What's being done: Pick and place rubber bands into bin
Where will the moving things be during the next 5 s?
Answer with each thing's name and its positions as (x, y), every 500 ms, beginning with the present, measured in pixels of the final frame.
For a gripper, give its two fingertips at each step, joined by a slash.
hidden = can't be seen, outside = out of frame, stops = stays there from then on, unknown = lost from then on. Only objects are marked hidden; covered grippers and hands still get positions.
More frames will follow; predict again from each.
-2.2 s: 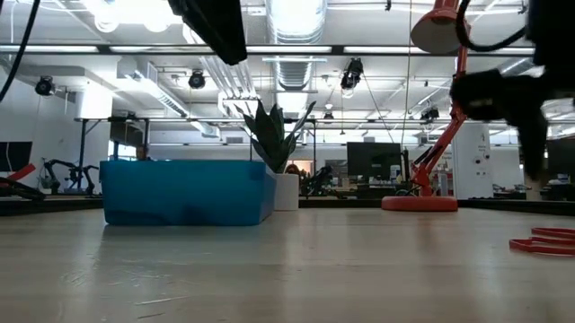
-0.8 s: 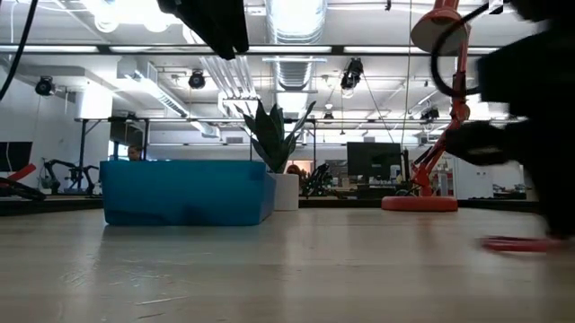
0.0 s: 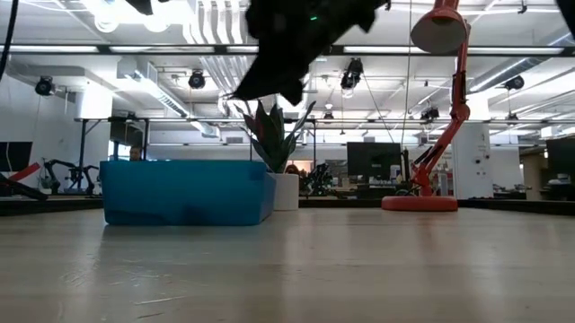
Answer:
thin dark rubber band: hidden hidden hidden hidden hidden hidden hidden hidden (377, 126) (258, 98) hidden
robot's left gripper: (153, 21)/(167, 6) (109, 22)/(123, 10) (117, 38)/(133, 30) (145, 45)/(161, 37) (138, 57)/(154, 51) (137, 58)/(152, 51) (137, 58)/(151, 51) (137, 58)/(151, 51) (139, 58)/(153, 51) (141, 57)/(154, 51) (126, 52)/(139, 46)
robot's right gripper: (241, 96)/(241, 96) (219, 126)/(221, 130) (349, 109)/(340, 121) (528, 166)/(504, 174) outside outside outside outside (421, 161)/(421, 161) (246, 59)/(246, 59) (234, 130)/(236, 132)

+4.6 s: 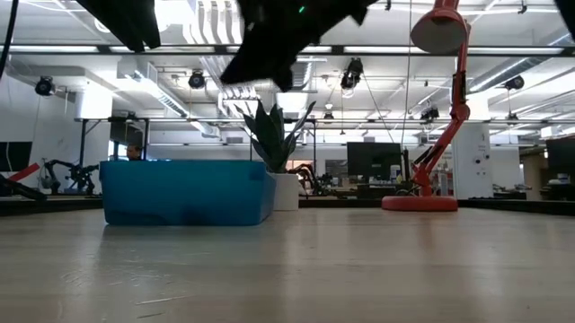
robot's left gripper: (142, 57)/(155, 51) (127, 52)/(140, 46) (129, 52)/(143, 44) (132, 51)/(146, 42) (132, 51)/(145, 42) (132, 51)/(143, 43) (132, 51)/(143, 44) (133, 52)/(145, 44) (126, 54)/(136, 50) (105, 58)/(113, 55) (98, 64)/(107, 63)
robot's right gripper: (223, 76)/(223, 76) (248, 122)/(249, 125) (483, 105)/(456, 118) outside outside outside outside (497, 199)/(497, 199) (279, 104)/(279, 104) (213, 147)/(213, 147) (263, 141)/(259, 147)

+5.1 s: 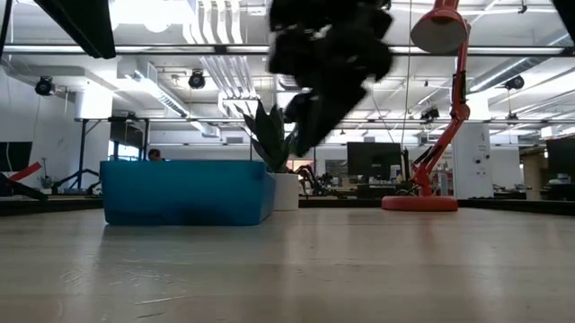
blue rubber band: hidden hidden hidden hidden hidden hidden (559, 261) (241, 65) hidden hidden hidden
blue plastic bin: (187, 192) (187, 192) (187, 192) (187, 192) (187, 192) (187, 192) (187, 192) (187, 192) (187, 192) (270, 193) (270, 193)
robot's left gripper: (99, 63)/(108, 61) (140, 54)/(146, 41) (361, 86)/(387, 50) (396, 69)/(436, 19) (289, 10)/outside (251, 31)/outside (221, 18)/outside outside outside (157, 6)/outside (216, 1)/outside
robot's right gripper: (305, 145)/(293, 155) (551, 162)/(488, 166) outside outside outside outside (555, 266)/(554, 266) (244, 61)/(244, 61) (246, 169)/(247, 168) (342, 97)/(331, 106) outside

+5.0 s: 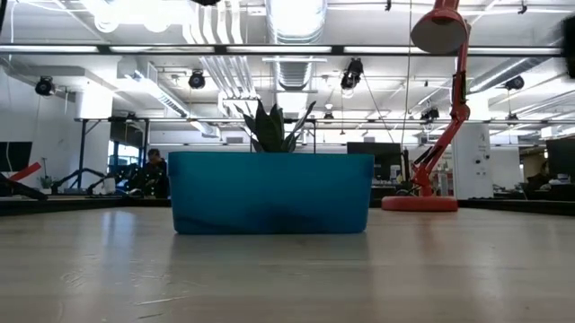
grayish rubber band: hidden hidden hidden hidden hidden (271, 88) (269, 136) hidden hidden hidden hidden
robot's left gripper: (216, 1)/outside (266, 10)/outside (277, 11)/outside (279, 7)/outside outside outside outside outside (218, 26)/(218, 5) (206, 68)/(207, 52) (181, 101)/(182, 89)
robot's right gripper: outside outside outside outside (519, 202)/(519, 202) (286, 77)/(286, 77) (265, 127)/(266, 126) (340, 54)/(339, 69) (405, 37)/(409, 52) (448, 32)/(448, 53) (462, 50)/(458, 71)

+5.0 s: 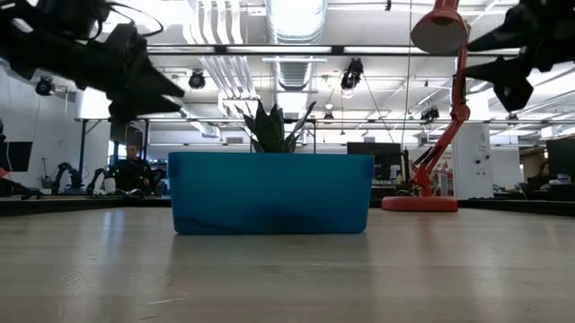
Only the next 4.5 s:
robot's left gripper: (181, 101)/(182, 89) (154, 165)/(154, 157) (155, 99)/(151, 85) (149, 57)/(140, 38) (138, 30)/(122, 7) (139, 32)/(123, 8) (147, 48)/(133, 26) (152, 61)/(139, 40) (154, 67)/(141, 46) (154, 67)/(141, 46)
robot's right gripper: (462, 50)/(458, 71) (460, 96)/(457, 113) (456, 89)/(452, 106) (451, 67)/(445, 87) stops

